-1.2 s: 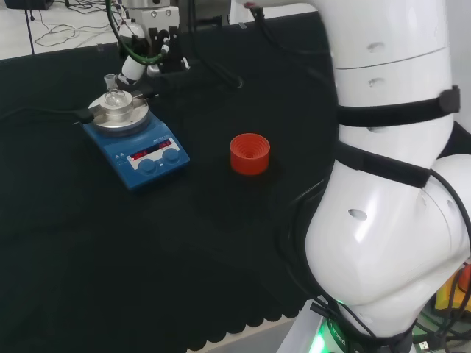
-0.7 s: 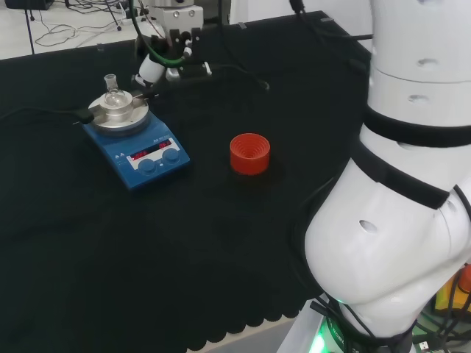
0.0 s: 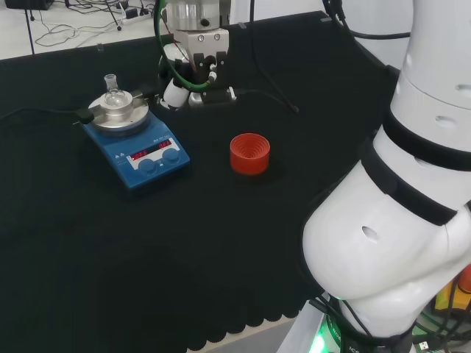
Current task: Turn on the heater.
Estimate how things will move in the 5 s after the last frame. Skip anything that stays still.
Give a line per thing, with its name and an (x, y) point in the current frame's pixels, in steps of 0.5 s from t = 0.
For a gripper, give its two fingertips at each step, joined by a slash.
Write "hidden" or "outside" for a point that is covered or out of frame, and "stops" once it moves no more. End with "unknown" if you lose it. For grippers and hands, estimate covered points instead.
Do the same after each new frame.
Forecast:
robot gripper: (161, 85)/(169, 107) (157, 105)/(171, 126) (146, 135)/(166, 154) (146, 146)/(169, 162) (146, 153)/(170, 168) (145, 156)/(169, 172) (148, 156)/(171, 171) (146, 160)/(168, 173) stops

